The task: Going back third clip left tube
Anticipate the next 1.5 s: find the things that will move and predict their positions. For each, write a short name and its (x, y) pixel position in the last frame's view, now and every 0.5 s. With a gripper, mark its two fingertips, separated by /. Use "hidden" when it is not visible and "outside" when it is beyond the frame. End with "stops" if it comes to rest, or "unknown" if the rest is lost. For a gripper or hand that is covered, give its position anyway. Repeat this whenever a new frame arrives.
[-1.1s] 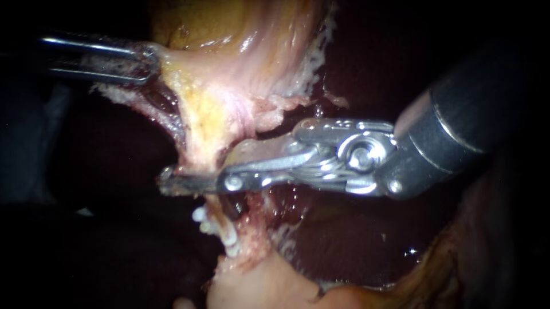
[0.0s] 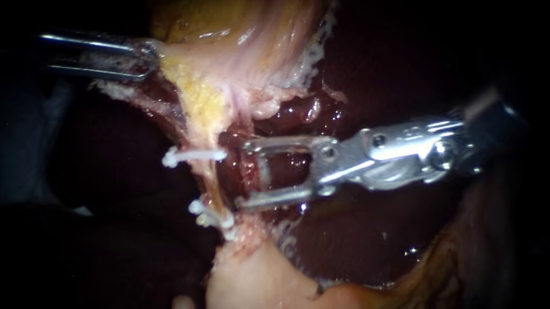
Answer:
white surgical clip: (194, 156) (193, 156) (206, 156) (227, 158)
yellowish gallbladder: (232, 48) (232, 48) (240, 52) (253, 53)
left gripper: (158, 62)/(160, 52) (156, 62)/(159, 52) (174, 69)/(174, 58) (208, 81)/(209, 69)
right gripper: (244, 144)/(235, 204) (324, 138)/(324, 200) (333, 142)/(332, 203) (335, 142)/(334, 205)

